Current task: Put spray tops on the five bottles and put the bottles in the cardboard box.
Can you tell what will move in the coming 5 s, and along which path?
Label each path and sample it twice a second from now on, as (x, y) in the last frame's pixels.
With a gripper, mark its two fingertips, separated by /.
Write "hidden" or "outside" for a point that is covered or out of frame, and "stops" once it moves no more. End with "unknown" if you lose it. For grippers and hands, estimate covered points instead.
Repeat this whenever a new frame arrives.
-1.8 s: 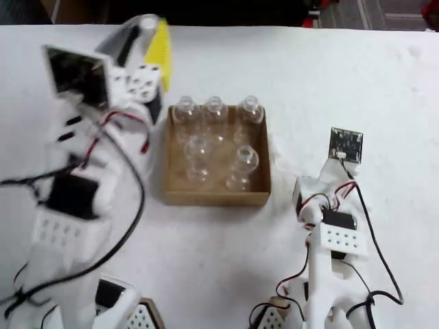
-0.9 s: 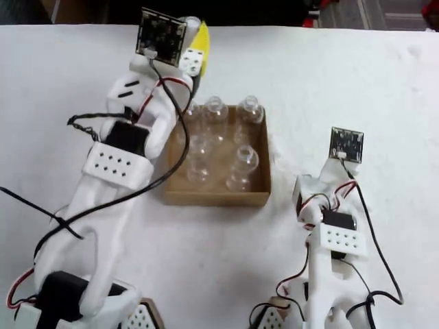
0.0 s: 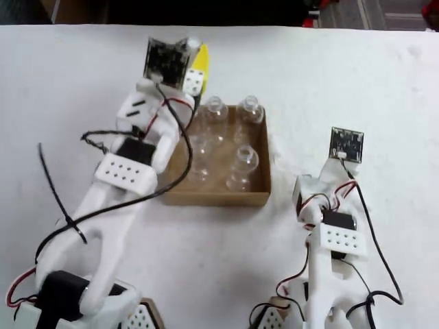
white spray top: (193, 50) (188, 77) (185, 82) (182, 89) (181, 96) (185, 101) stops
left gripper: (188, 38)/(204, 43) (185, 64)/(200, 66) (182, 70)/(197, 73) (178, 76)/(195, 79) (173, 79)/(191, 82) (157, 72)/(175, 73) (120, 81)/(140, 82) (103, 111)/(126, 111) (128, 114)/(151, 114) (139, 112)/(161, 113) (135, 99)/(158, 100)

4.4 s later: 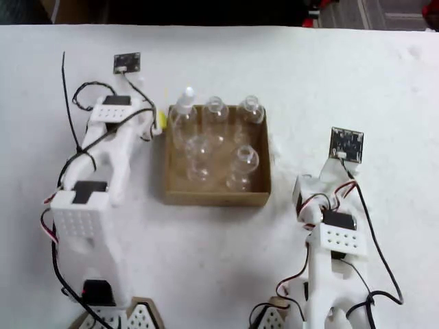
white spray top: (146, 130) (146, 130) (146, 130) (146, 130) hidden hidden hidden (119, 130) (122, 137) (125, 147) (127, 156)
left gripper: (140, 115)/(162, 117) (134, 97)/(157, 98) (139, 104)/(160, 107) (143, 108)/(156, 110) (136, 95)/(150, 98) (129, 83)/(143, 86) (128, 80)/(143, 84) (122, 109)/(142, 113) (116, 125)/(136, 127) (121, 134)/(138, 135) (124, 141)/(140, 141)

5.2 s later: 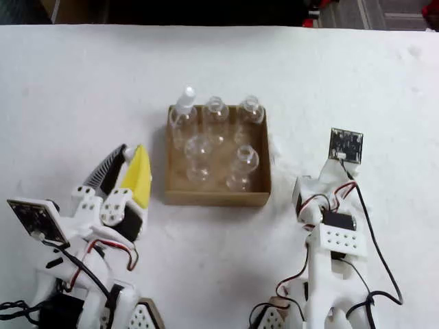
white spray top: (128, 159) (128, 159) (128, 159) (125, 146) (139, 119) (168, 85) (209, 88) (206, 80) (203, 72) (208, 67) (207, 85)
left gripper: (125, 144)/(141, 144) (125, 144)/(141, 144) (125, 144)/(141, 144) (113, 126)/(130, 127) (128, 96)/(148, 100) (163, 60)/(184, 69) (208, 64)/(226, 73) (205, 57)/(223, 65) (202, 50)/(219, 57) (206, 45)/(224, 51) (206, 65)/(222, 72)

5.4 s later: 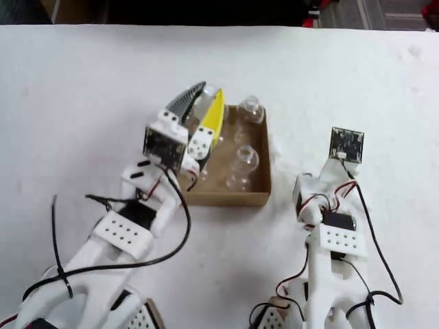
white spray top: (206, 100) (202, 123) (192, 135) (190, 138) (193, 139) stops
left gripper: (205, 82)/(221, 88) (201, 105)/(217, 111) (191, 117)/(206, 121) (185, 124)/(205, 127) (173, 130)/(195, 133) (152, 136)/(173, 138) (126, 139)/(141, 140) (127, 143)/(141, 145) (130, 147)/(142, 151) (136, 149)/(149, 152) (136, 149)/(149, 152)
right gripper: (317, 197)/(331, 199) (317, 197)/(331, 199) (317, 197)/(331, 199) (317, 197)/(331, 199) (317, 197)/(331, 199) (317, 197)/(331, 199) (317, 197)/(331, 199) (319, 197)/(333, 199) (322, 196)/(335, 199) (326, 190)/(340, 193) (335, 182)/(349, 186)

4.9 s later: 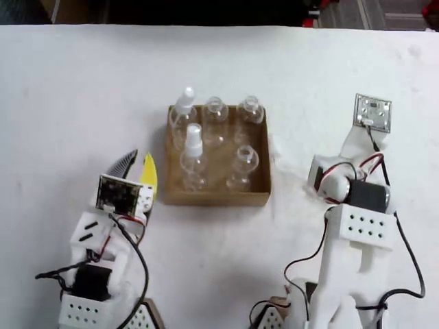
white spray top: hidden hidden hidden hidden hidden (353, 197) (353, 197) (353, 197) (354, 197) (364, 194) (373, 191)
left gripper: (136, 149)/(149, 152) (132, 150)/(146, 153) (128, 146)/(142, 149) (127, 140)/(141, 142) (128, 140)/(142, 142) (128, 140)/(142, 142) (128, 140)/(142, 142) (128, 140)/(142, 142) (129, 140)/(143, 142) (133, 142)/(146, 145) (136, 144)/(150, 147)
right gripper: (332, 182)/(346, 186) (346, 190)/(360, 195) (347, 199)/(361, 205) (343, 204)/(356, 210) (353, 199)/(367, 207) (367, 191)/(380, 203) (365, 189)/(378, 201) (363, 187)/(376, 200) (364, 184)/(377, 198) (375, 180)/(387, 195) (386, 176)/(398, 191)

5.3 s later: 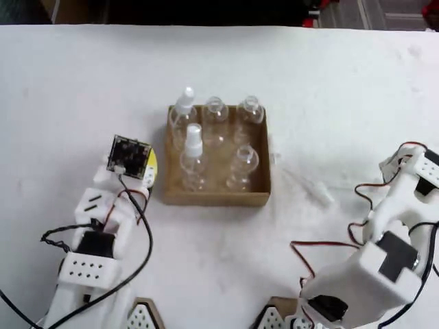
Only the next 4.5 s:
white spray top: (379, 190) (377, 187) (379, 185) (393, 173) (414, 156) (407, 150) (372, 129) (319, 102) (267, 61) (235, 29)
right gripper: (393, 174)/(404, 189) (391, 175)/(401, 191) (391, 176)/(400, 190) (404, 166)/(413, 178) (424, 148)/(433, 160) (421, 136)/(433, 148) (372, 117)/(389, 122) (307, 90)/(329, 87) (254, 49)/(276, 44) (223, 19)/(244, 15)

